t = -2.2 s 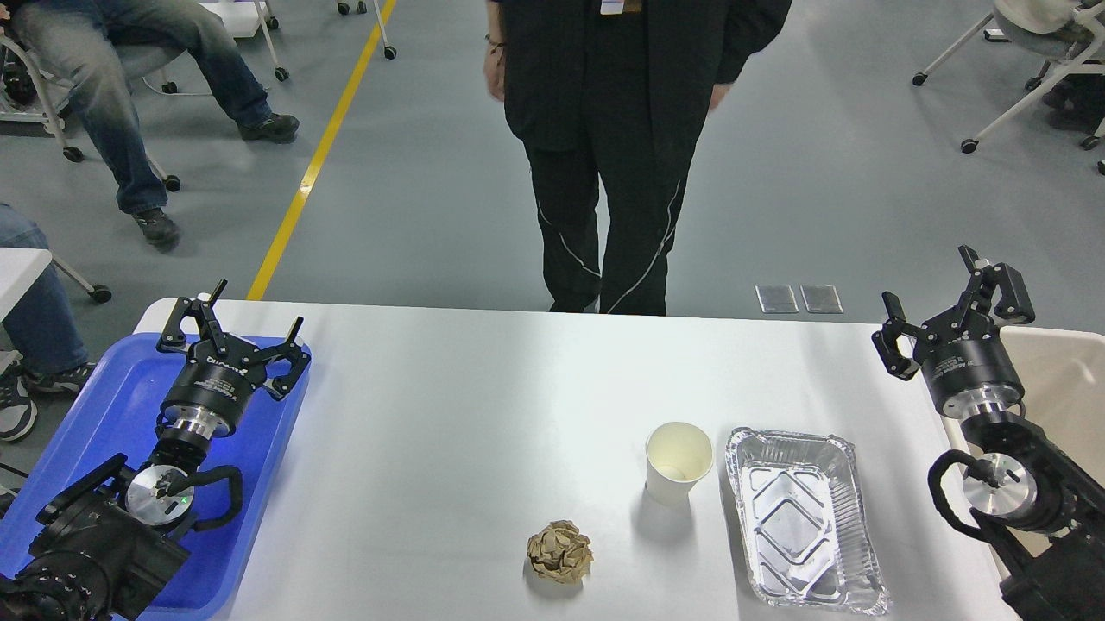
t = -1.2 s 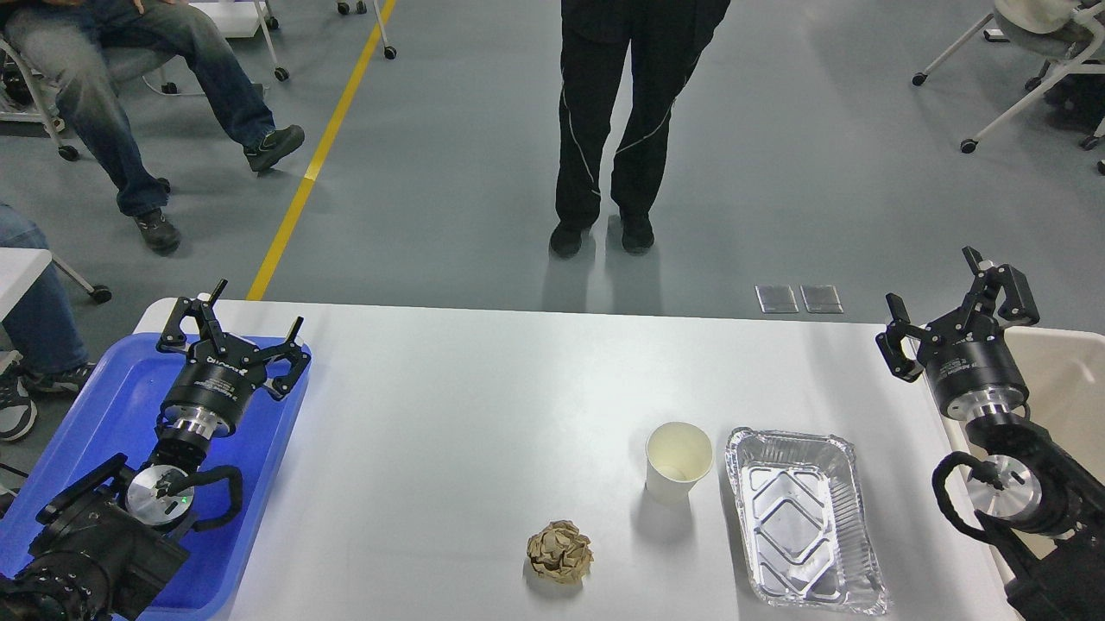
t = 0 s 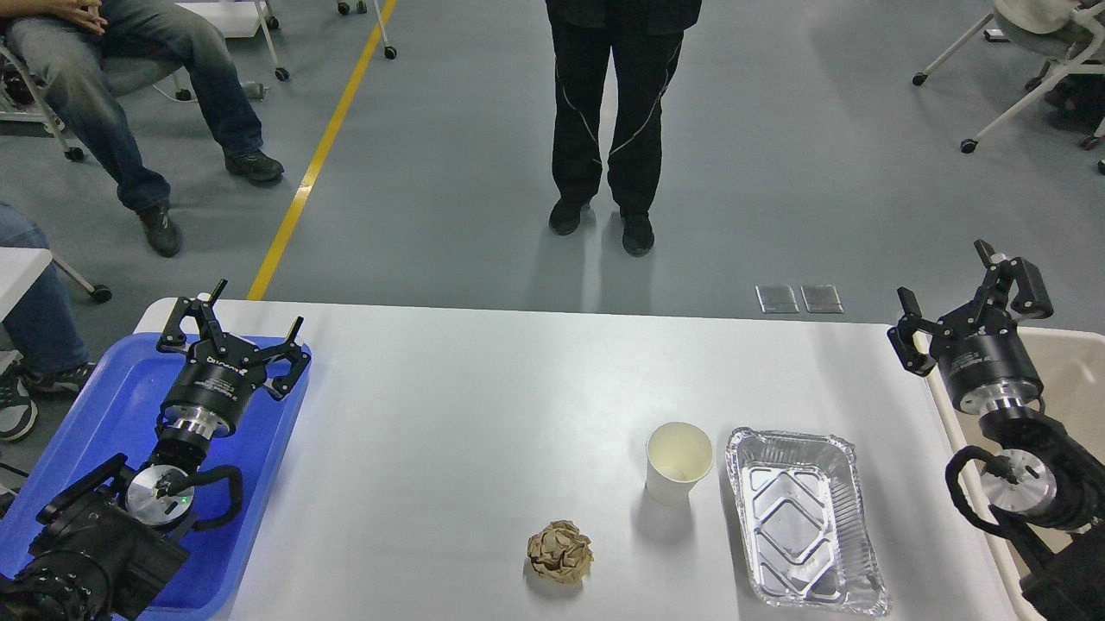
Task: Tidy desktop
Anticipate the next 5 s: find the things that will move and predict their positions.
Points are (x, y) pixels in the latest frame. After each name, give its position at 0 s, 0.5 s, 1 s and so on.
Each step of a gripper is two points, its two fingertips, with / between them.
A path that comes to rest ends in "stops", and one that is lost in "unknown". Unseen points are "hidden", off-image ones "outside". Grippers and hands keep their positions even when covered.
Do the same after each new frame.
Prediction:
white paper cup: (677, 462) (677, 462) (677, 462) (677, 462) (677, 462) (677, 462) (677, 462) (677, 462) (676, 461) (680, 442) (703, 382)
robot's right gripper: (999, 242)/(924, 284) (1033, 172)/(974, 233) (987, 115)/(986, 180) (855, 167)/(904, 186) (736, 298)/(788, 287) (686, 398)/(734, 380) (663, 437)/(710, 424) (661, 443)/(701, 434) (680, 444)/(680, 444) (679, 437)/(679, 437) (706, 370)/(706, 370)

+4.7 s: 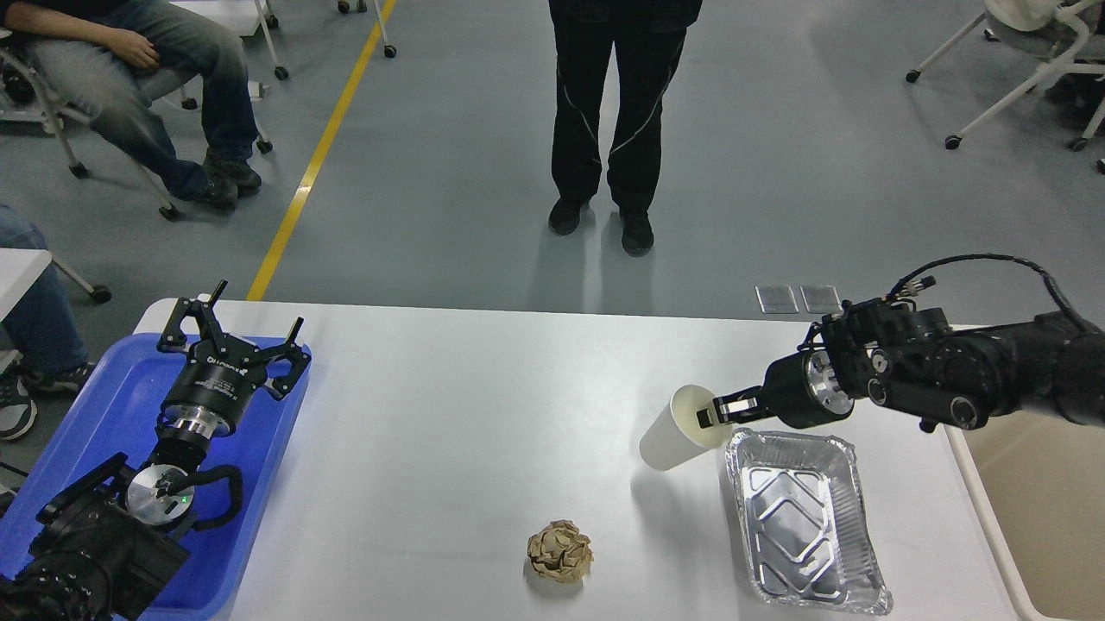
white paper cup: (684, 428) (718, 346) (744, 283) (866, 219) (1044, 203) hidden hidden (1083, 466) (1066, 477) hidden hidden
robot's right gripper: (688, 413)/(688, 413) (724, 332)/(724, 332) (743, 272)/(743, 272) (858, 199)/(858, 199) (1098, 193)/(1098, 193) outside outside outside (1091, 449)/outside (1089, 409)/outside outside

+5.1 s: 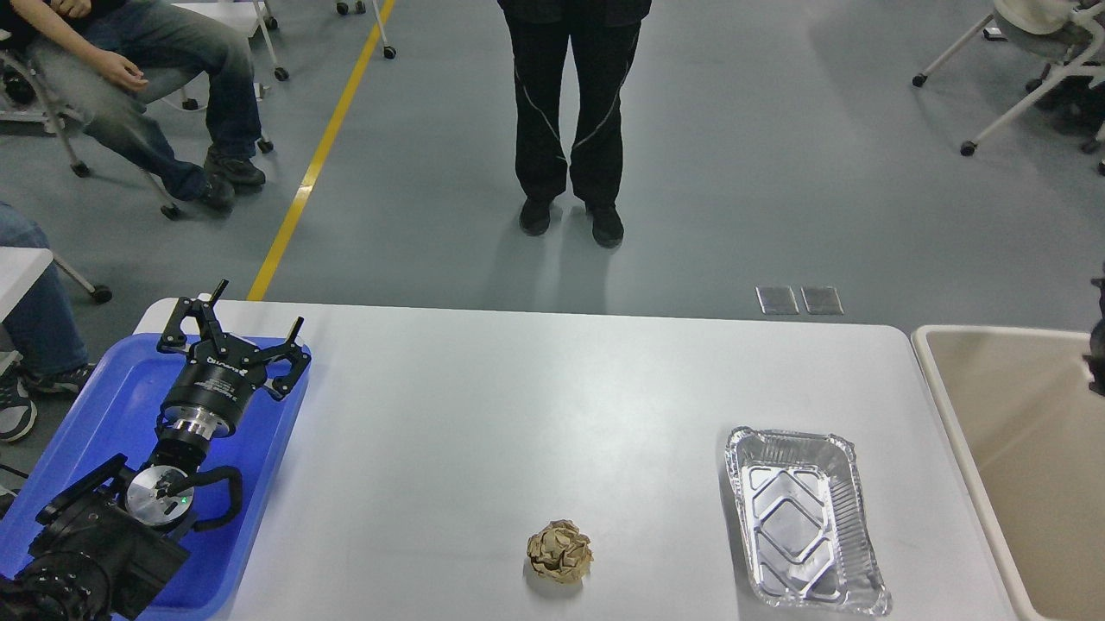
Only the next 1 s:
robot's right gripper: outside outside/(1071, 194) outside/(1031, 138)

